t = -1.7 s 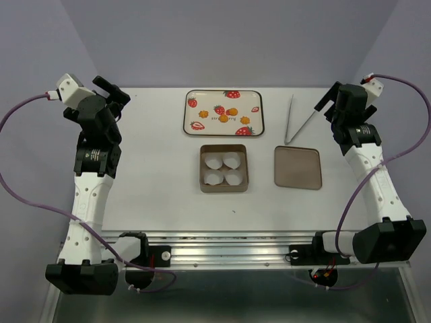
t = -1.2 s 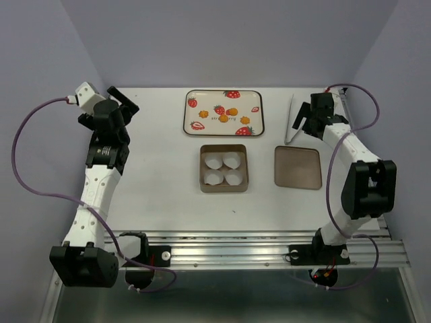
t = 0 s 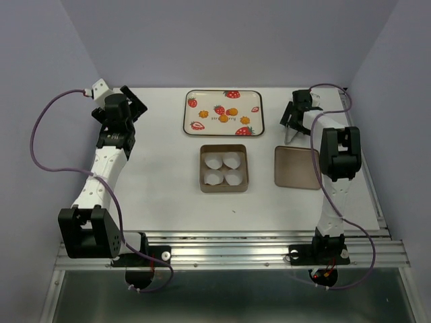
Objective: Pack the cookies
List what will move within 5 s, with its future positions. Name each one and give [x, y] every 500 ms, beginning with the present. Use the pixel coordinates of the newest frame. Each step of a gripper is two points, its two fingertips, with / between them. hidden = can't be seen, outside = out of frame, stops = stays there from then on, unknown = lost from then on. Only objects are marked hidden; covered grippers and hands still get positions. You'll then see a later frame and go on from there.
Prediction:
metal tongs: [296, 122] [295, 122] [295, 119] [300, 96] [263, 114] [256, 124] [255, 126] [253, 127] [250, 134] [246, 149] [244, 161]
orange flower-shaped cookie: [245, 120] [245, 120] [245, 120] [245, 120] [245, 120] [245, 120] [245, 120] [245, 120] [241, 127] [235, 139] [231, 150]
robot's left gripper: [117, 116]/[136, 101] [120, 118]/[138, 105] [122, 117]/[140, 104] [119, 113]/[138, 100] [120, 114]/[139, 100] [120, 114]/[139, 100] [121, 115]/[140, 102] [121, 115]/[140, 102] [124, 115]/[142, 102] [127, 119]/[145, 106] [133, 125]/[151, 112]
robot's right gripper: [288, 125]/[306, 132] [288, 122]/[306, 128] [291, 122]/[301, 125] [295, 96]/[306, 99] [255, 120]/[265, 119] [253, 131]/[264, 128] [250, 131]/[260, 129] [251, 132]/[258, 130] [253, 122]/[260, 120] [243, 151]/[250, 148] [242, 166]/[249, 162]

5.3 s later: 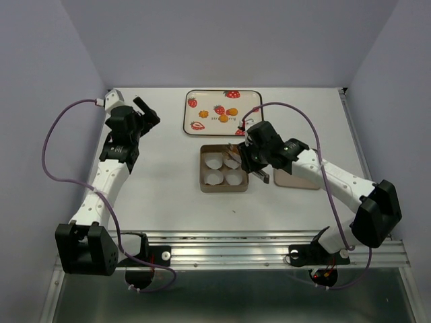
metal tongs: [245, 164] [244, 166] [243, 166] [243, 164] [246, 137] [244, 125] [243, 123] [241, 122] [241, 122] [242, 121] [249, 121]
orange flower-shaped cookie: [233, 152] [234, 156] [233, 159] [233, 160] stops
robot's right gripper: [243, 166]/[250, 163] [243, 168]/[251, 165] [242, 171]/[252, 166] [241, 170]/[251, 165] [242, 144]/[254, 140] [243, 131]/[255, 128] [242, 128]/[253, 125] [239, 127]/[250, 124] [240, 126]/[249, 123] [240, 124]/[247, 122] [245, 120]/[252, 118]

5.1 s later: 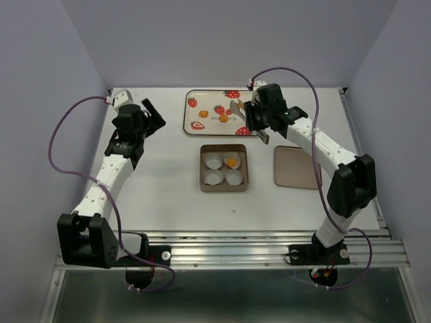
metal tongs: [250, 120] [238, 150] [232, 164] [232, 167] [232, 168] [232, 165] [233, 157] [236, 135] [239, 125] stops
round orange cookie: [240, 108] [225, 139] [218, 153] [218, 157] [218, 160] [216, 162] stops
robot's right gripper: [246, 125]/[253, 123] [233, 160]/[239, 156] [230, 170]/[236, 166] [230, 172]/[236, 168] [230, 174]/[237, 169] [228, 174]/[236, 168] [229, 164]/[238, 158] [236, 131]/[246, 127] [235, 131]/[244, 127] [233, 133]/[243, 129] [233, 133]/[241, 130]

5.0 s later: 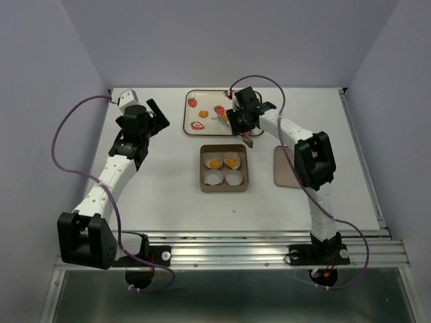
metal tongs: [236, 127] [238, 123] [243, 132] [247, 164] [252, 180] [251, 182] [251, 182] [250, 177] [242, 154] [225, 121] [219, 123]
round orange cookie: [225, 118] [227, 114] [229, 121] [231, 153] [237, 171] [238, 174] [238, 175] [237, 177] [234, 180] stops
robot's right gripper: [233, 133]/[241, 130] [234, 129]/[241, 127] [244, 129]/[251, 126] [245, 170]/[252, 166] [250, 186]/[258, 182] [249, 188]/[256, 184] [247, 190]/[256, 185] [247, 186]/[256, 181] [242, 160]/[252, 154] [220, 127]/[230, 122] [216, 129]/[225, 123]

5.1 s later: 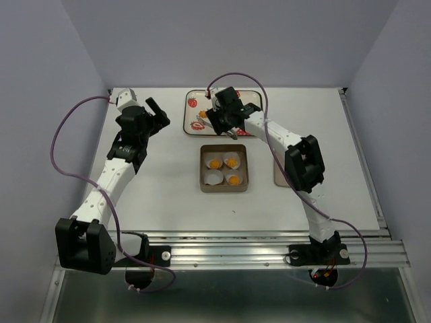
metal tongs: [218, 123] [218, 124] [218, 124] [218, 120] [221, 116] [232, 140] [235, 166] [237, 178] stops
orange flower-shaped cookie: [203, 114] [203, 114] [204, 114] [204, 109] [207, 105] [215, 129] [216, 157] [218, 172] [219, 175] stops
robot's right gripper: [217, 129]/[226, 124] [218, 129]/[227, 124] [216, 130]/[224, 126] [216, 129]/[223, 125] [217, 113]/[224, 109] [231, 147]/[238, 143] [235, 176]/[241, 172] [236, 183]/[241, 178] stops

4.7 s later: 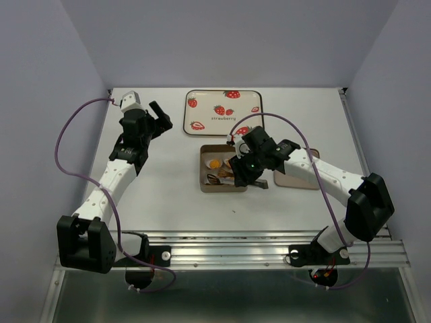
metal tongs: [236, 179] [237, 177] [240, 170] [261, 135] [286, 115] [293, 112] [291, 115] stops
robot's left gripper: [148, 126]/[168, 116] [148, 126]/[168, 116] [148, 126]/[168, 116] [147, 125]/[167, 116] [146, 124]/[166, 115] [145, 121]/[166, 113] [147, 121]/[168, 112] [150, 120]/[170, 112] [153, 115]/[174, 108] stops
robot's right gripper: [235, 185]/[242, 180] [234, 186]/[242, 179] [234, 178]/[242, 172] [250, 144]/[261, 140] [288, 111]/[298, 111] [289, 114]/[299, 113] [284, 117]/[303, 116] [305, 129]/[327, 136] [313, 164]/[332, 173] [314, 168]/[324, 173] [318, 170]/[321, 171]

